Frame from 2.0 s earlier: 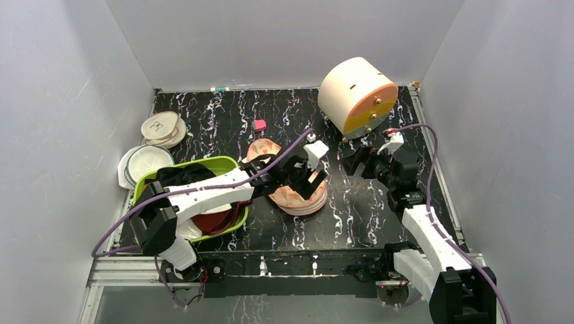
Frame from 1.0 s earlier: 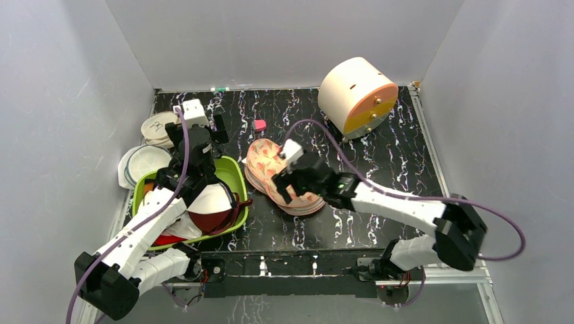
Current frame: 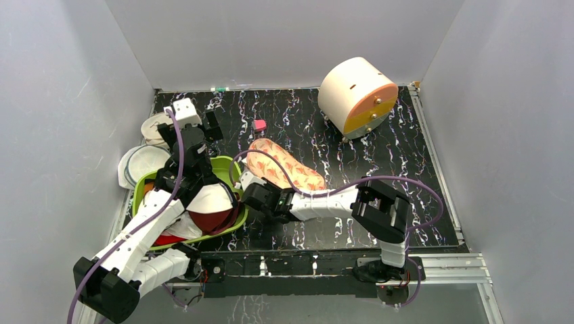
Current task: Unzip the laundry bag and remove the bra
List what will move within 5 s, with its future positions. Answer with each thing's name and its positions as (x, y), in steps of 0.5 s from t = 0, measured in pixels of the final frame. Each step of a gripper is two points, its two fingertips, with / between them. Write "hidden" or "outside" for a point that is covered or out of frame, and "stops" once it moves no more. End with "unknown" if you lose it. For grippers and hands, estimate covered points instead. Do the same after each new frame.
pink floral laundry bag: (286, 178) (285, 178) (288, 174) (296, 168) stops
robot's left gripper: (178, 128)/(206, 118) (179, 128)/(208, 119) (180, 128)/(209, 119) (185, 127)/(214, 119) (214, 131)/(241, 130) (282, 161)/(303, 175) (298, 184)/(311, 200) (296, 186)/(302, 196) (303, 178)/(303, 178) (255, 103)/(255, 103) (172, 134)/(172, 134)
robot's right gripper: (274, 196)/(277, 192) (273, 184)/(274, 184) (312, 152)/(314, 151) (321, 150)/(340, 145) (327, 152)/(352, 148) (342, 152)/(369, 151) (362, 147)/(389, 150) (360, 148)/(387, 150) (360, 149)/(387, 151) (360, 149)/(387, 151) (351, 149)/(378, 149)

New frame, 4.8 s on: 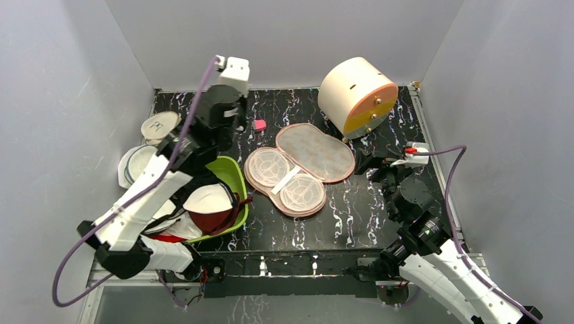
robot's left gripper: (236, 101)/(236, 101) (158, 146)/(158, 146) (153, 179)/(153, 179) (169, 178)/(169, 178) (208, 189)/(208, 189) (208, 189)/(223, 191) (212, 162)/(242, 166) (266, 121)/(292, 131) (257, 127)/(283, 140) stops
robot's right gripper: (358, 149)/(385, 151) (349, 149)/(375, 149) (344, 150)/(371, 149) (344, 151)/(371, 150) (345, 150)/(371, 149) (343, 151)/(370, 150) (339, 153)/(365, 151) (327, 162)/(352, 160) (340, 162)/(360, 169) (351, 162)/(359, 171) (353, 161)/(356, 166)

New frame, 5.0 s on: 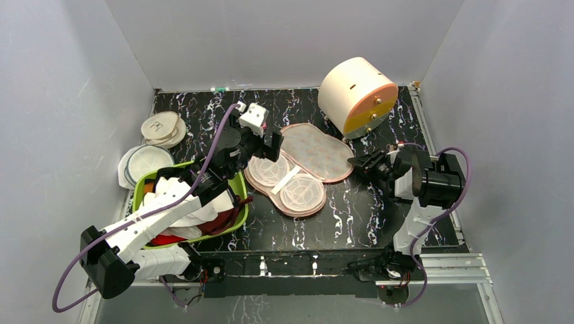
pink floral laundry bag: (299, 168) (300, 168) (293, 170) (285, 176) (277, 183) stops
robot's left gripper: (256, 124)/(282, 136) (256, 124)/(283, 136) (257, 125)/(283, 137) (240, 121)/(269, 128) (228, 120)/(258, 123) (229, 120)/(259, 123) (229, 120)/(259, 124) (232, 121)/(261, 126) (228, 120)/(257, 123) (167, 97)/(199, 89) (144, 96)/(179, 87)
robot's right gripper: (349, 160)/(350, 165) (345, 157)/(345, 157) (327, 158)/(327, 158) (303, 184)/(303, 184) (282, 210)/(282, 210) (277, 210)/(285, 199) (292, 180)/(305, 167) (291, 183)/(308, 171) (356, 114)/(382, 113) (365, 109)/(392, 111) (376, 98)/(407, 100)

